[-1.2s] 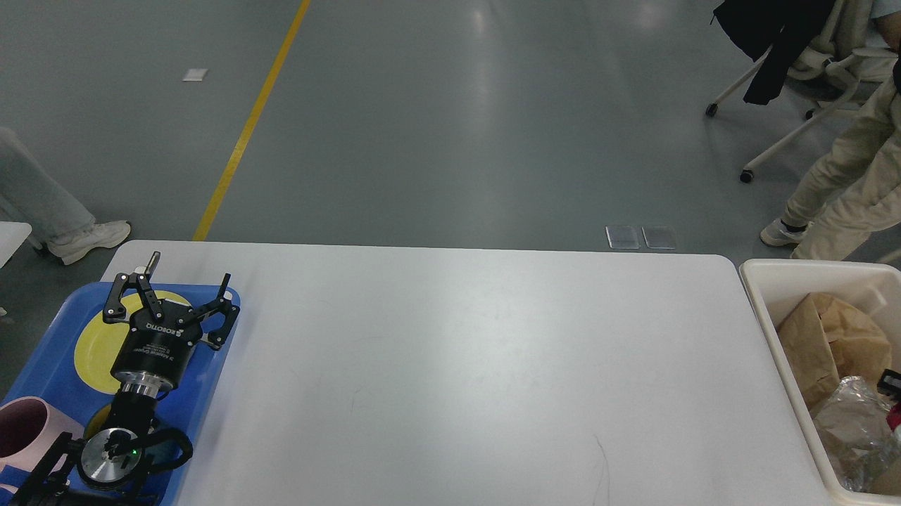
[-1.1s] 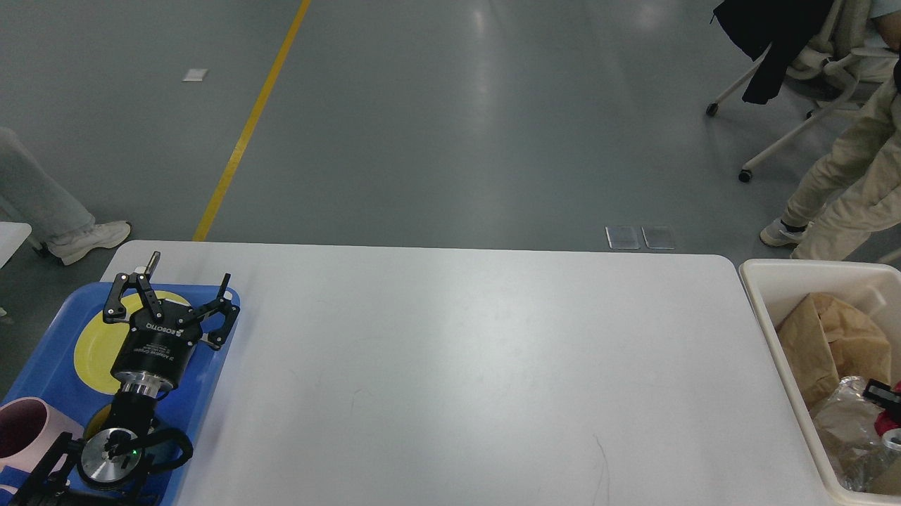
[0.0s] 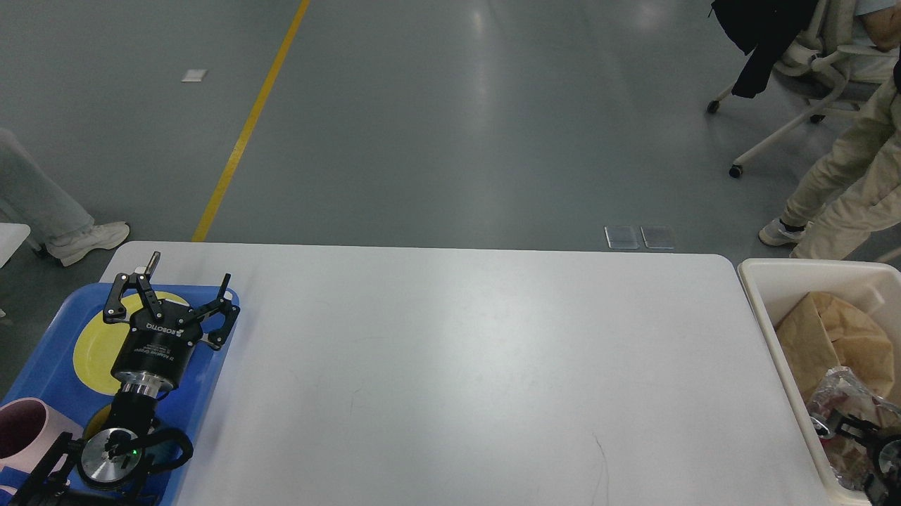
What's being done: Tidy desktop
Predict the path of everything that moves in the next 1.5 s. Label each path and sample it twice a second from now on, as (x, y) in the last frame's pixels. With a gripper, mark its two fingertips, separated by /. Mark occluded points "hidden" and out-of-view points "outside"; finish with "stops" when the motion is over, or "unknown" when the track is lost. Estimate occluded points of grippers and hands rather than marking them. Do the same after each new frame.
robot's right gripper: (857, 421)/outside (884, 292)/(895, 347) (816, 172)/(762, 213) (762, 232)/(706, 261)

